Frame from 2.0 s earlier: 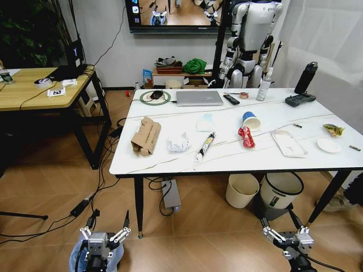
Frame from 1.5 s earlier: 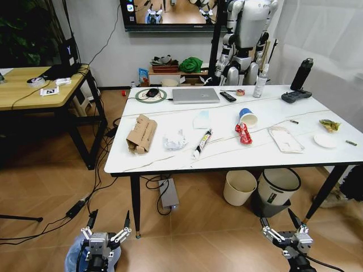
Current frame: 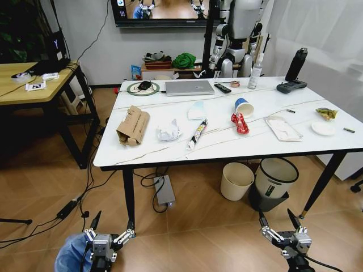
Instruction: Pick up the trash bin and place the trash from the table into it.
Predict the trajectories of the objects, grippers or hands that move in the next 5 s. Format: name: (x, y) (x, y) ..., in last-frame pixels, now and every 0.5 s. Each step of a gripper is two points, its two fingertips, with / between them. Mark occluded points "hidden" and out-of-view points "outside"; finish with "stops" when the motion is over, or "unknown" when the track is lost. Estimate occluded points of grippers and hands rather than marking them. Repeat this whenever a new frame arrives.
trash bin with blue liner: (84, 260) (82, 259) (80, 258) (78, 257) (76, 256) (74, 255) (72, 253) (70, 252) (67, 251) (65, 250) (64, 249)
long black-and-white snack wrapper: (197, 134) (198, 130) (199, 125) (199, 121) (200, 116) (200, 111) (201, 106) (202, 101) (202, 96) (203, 90) (204, 86)
robot's right gripper: (286, 211)/(262, 211) (286, 211)/(261, 212) (285, 211)/(261, 212) (285, 211)/(261, 212) (284, 212)/(260, 213) (283, 213)/(259, 214) (283, 213)/(258, 214) (281, 213)/(257, 214) (281, 213)/(257, 214) stops

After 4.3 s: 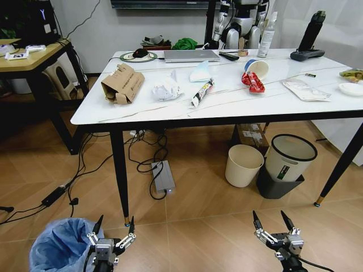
long black-and-white snack wrapper: (202, 92) (204, 87) (204, 84) stops
robot's left gripper: (104, 217)/(131, 217) (104, 217)/(131, 218) (103, 219)/(130, 219) (75, 228)/(105, 226) (32, 236)/(67, 227) outside/(25, 252) outside outside/(25, 254) outside/(28, 246) outside/(41, 256) (12, 267)/(42, 248)
robot's right gripper: (280, 213)/(256, 214) (279, 213)/(255, 214) (278, 213)/(254, 215) (269, 215)/(247, 216) (264, 218)/(243, 219) (256, 215)/(236, 216) (248, 217)/(229, 217) (246, 217)/(226, 218) (244, 218)/(224, 219) (244, 221)/(224, 222) (241, 222)/(221, 223)

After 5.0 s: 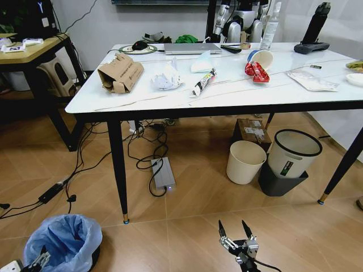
trash bin with blue liner: (63, 248) (63, 248) (63, 248) (67, 249) (89, 250) (114, 244) (131, 239) (143, 237) (153, 240) (155, 241) (158, 241)
long black-and-white snack wrapper: (204, 82) (204, 82) (204, 82) (204, 82) (204, 82) (204, 82) (204, 82) (204, 82) (204, 83) (204, 89) (203, 95)
robot's left gripper: (12, 267)/(42, 248) (13, 271)/(42, 252) (19, 269)/(39, 255) (29, 262)/(33, 260) (56, 258)/(56, 258) (81, 247)/(81, 247) (100, 233)/(100, 233) (114, 224)/(114, 224) (125, 229)/(125, 229) stops
robot's right gripper: (241, 222)/(221, 223) (242, 222)/(222, 223) (242, 223)/(222, 224) (242, 223)/(222, 224) (246, 223)/(226, 224) (261, 224)/(240, 224) (267, 230)/(246, 230) (267, 232)/(245, 231) (265, 232)/(243, 231) stops

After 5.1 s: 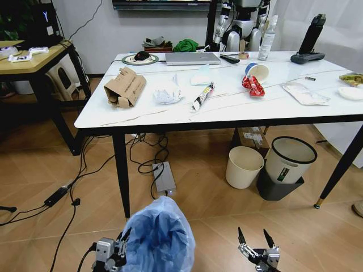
trash bin with blue liner: (158, 241) (160, 242) (162, 243) (163, 244) (164, 243) (164, 242) stops
long black-and-white snack wrapper: (203, 96) (206, 101) (209, 106) (211, 111) (211, 115) (210, 120) (210, 125) (209, 130) (208, 134) (207, 137) (207, 141)
robot's left gripper: (127, 228)/(127, 228) (133, 232)/(133, 232) (135, 235)/(135, 235) (133, 232)/(133, 232) (133, 230)/(133, 230) stops

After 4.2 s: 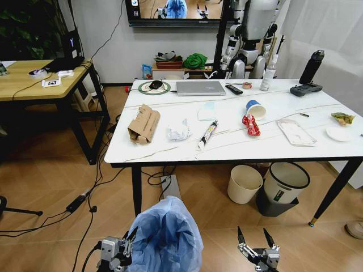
long black-and-white snack wrapper: (208, 135) (207, 139) (206, 142) (206, 146) (205, 149) (205, 153) (204, 156) (204, 159) stops

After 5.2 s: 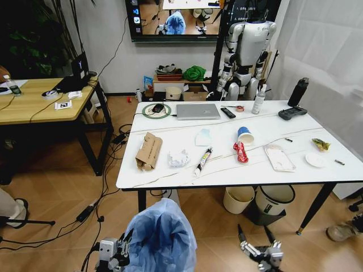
trash bin with blue liner: (161, 243) (149, 241) (137, 240) (140, 240) (142, 240) (142, 239) (141, 238) (142, 235) (145, 233) (153, 235) (155, 234)
long black-and-white snack wrapper: (204, 162) (204, 162) (204, 162) (204, 161) (204, 161) (203, 161) (202, 160) (202, 156) (209, 149) (191, 159) (149, 182)
robot's left gripper: (131, 230)/(131, 230) (113, 230)/(113, 230) (106, 238)/(106, 238) (106, 238)/(106, 238) (109, 238)/(110, 238) (109, 239)/(109, 239) (108, 237)/(108, 237) (108, 236)/(108, 235) (111, 232)/(111, 232) (120, 233)/(120, 233) (123, 230)/(123, 230)
robot's right gripper: (261, 228)/(239, 229) (278, 183)/(257, 185) (239, 156)/(220, 156) (212, 160)/(194, 160) (207, 165)/(189, 165) (209, 165)/(192, 165) (204, 164)/(194, 164) (201, 166)/(200, 166) (210, 156)/(210, 156) (201, 172)/(200, 172) (162, 197)/(162, 197)

